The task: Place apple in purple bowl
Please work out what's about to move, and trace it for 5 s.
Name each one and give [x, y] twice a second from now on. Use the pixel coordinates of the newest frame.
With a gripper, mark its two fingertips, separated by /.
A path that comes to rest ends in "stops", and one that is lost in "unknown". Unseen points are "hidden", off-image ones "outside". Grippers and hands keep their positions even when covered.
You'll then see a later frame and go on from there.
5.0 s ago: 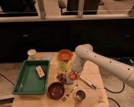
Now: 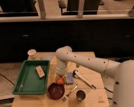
robot's right gripper: [61, 84]/[57, 84] [61, 84]/[57, 84] [61, 84]/[56, 84] [61, 84]/[56, 84] [62, 84]/[56, 84] [62, 84]/[56, 84] [63, 84]/[56, 84] [63, 84]/[56, 84] stops

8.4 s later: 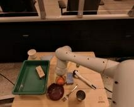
red-yellow apple: [61, 81] [59, 82] [57, 84] [57, 86] [56, 90] [54, 93] [54, 93] [55, 92] stops
robot's right gripper: [60, 84]/[59, 84] [60, 86]/[55, 87] [63, 86]/[49, 88] [64, 86]/[48, 88] [65, 85]/[49, 86] [66, 83]/[50, 84] stops

